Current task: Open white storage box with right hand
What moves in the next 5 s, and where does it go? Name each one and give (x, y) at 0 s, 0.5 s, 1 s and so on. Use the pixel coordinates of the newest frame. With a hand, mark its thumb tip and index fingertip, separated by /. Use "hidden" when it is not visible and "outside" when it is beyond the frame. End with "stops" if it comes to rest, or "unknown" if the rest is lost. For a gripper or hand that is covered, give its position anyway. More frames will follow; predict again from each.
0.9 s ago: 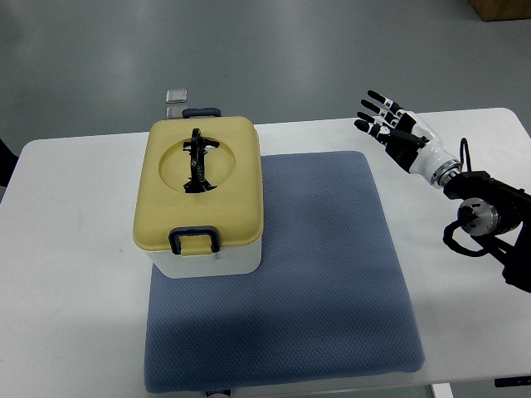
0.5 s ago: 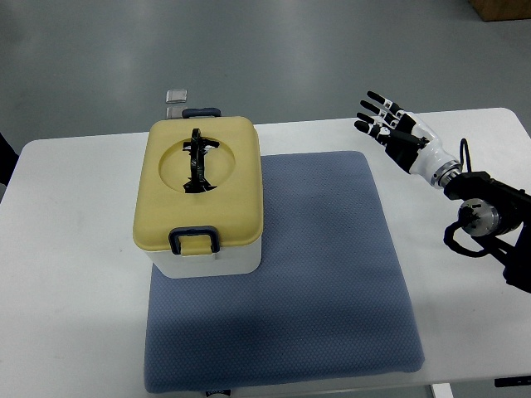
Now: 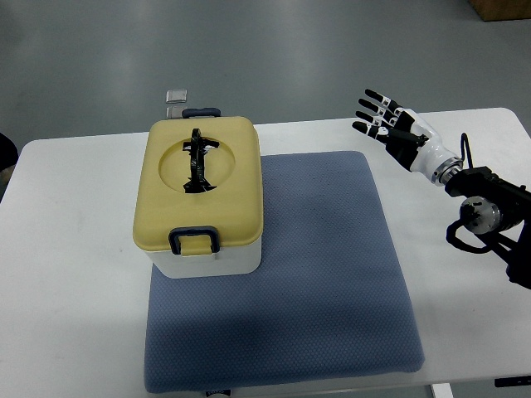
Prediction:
white and black robot hand: (375, 132)/(366, 91) (350, 123)/(346, 74) (325, 114)/(325, 56) (298, 119)/(281, 53) (263, 123)/(227, 54) (228, 150)/(175, 90) (204, 156)/(134, 113) (201, 160)/(137, 124) (210, 154)/(150, 114) (212, 165)/(158, 135) (210, 166)/(170, 151)

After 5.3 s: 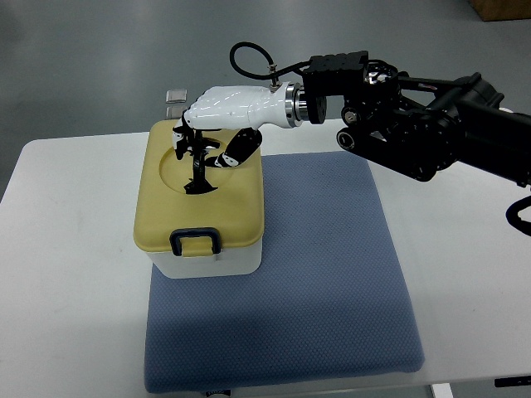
yellow lid with black handle: (200, 183) (197, 185) (192, 173) (223, 144) (280, 123) (325, 131) (333, 161) (339, 179) stops
white and black robot hand: (207, 163)/(180, 158) (207, 151)/(181, 154) (205, 134)/(180, 134) (241, 104)/(217, 102) (300, 84)/(276, 81) (350, 87)/(329, 83) (369, 102)/(353, 99) (378, 114)/(362, 105) (377, 118)/(359, 88) (387, 115)/(381, 70) (418, 104)/(411, 56)

